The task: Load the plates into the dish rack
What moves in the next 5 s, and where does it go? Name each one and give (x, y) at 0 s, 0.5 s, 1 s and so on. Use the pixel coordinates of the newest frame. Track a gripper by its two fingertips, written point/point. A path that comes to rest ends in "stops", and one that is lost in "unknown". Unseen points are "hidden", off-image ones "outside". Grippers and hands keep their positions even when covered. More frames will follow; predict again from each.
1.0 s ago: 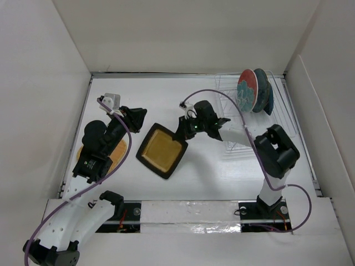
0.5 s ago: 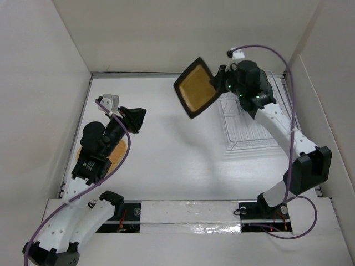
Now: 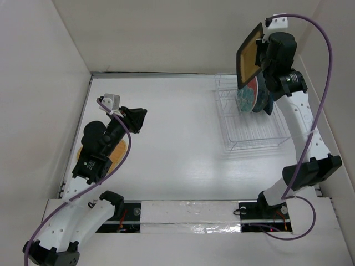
square black plate with amber centre: (251, 55) (243, 77) (243, 82) (238, 85) (237, 86) (233, 92) (237, 91) stops
robot's left gripper: (142, 108)/(146, 109) (143, 108)/(146, 109) (143, 108)/(146, 109) (143, 108)/(147, 109) (144, 109)/(147, 109) (144, 109)/(148, 110) (144, 109)/(148, 110) (142, 108)/(145, 109) (124, 105)/(126, 105) (126, 108)/(128, 108) (128, 109)/(130, 110)
robot's right gripper: (262, 49)/(263, 49) (253, 66)/(254, 66) (252, 69)/(253, 68) (248, 73)/(248, 72) (247, 74)/(247, 74) (242, 80)/(243, 80) (238, 81)/(249, 79) (202, 77)/(202, 77) (142, 132)/(147, 130) (127, 154)/(134, 153) (120, 145)/(127, 146)

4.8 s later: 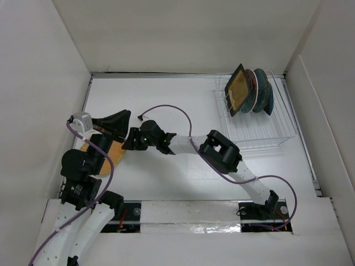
orange rounded-square wooden plate: (102, 155) (102, 155) (110, 157) (146, 108) (204, 73) (239, 67) (239, 75) (232, 84) (230, 87) stops
robot's right gripper: (122, 148)/(130, 148) (118, 144)/(123, 145) (124, 147)/(125, 147) (158, 97)/(159, 97) (224, 65)/(226, 65) (249, 59)/(251, 59) (248, 65)/(250, 65) (240, 72)/(241, 72) (236, 82)/(237, 82) (233, 90)/(237, 90) (232, 82)/(246, 84)

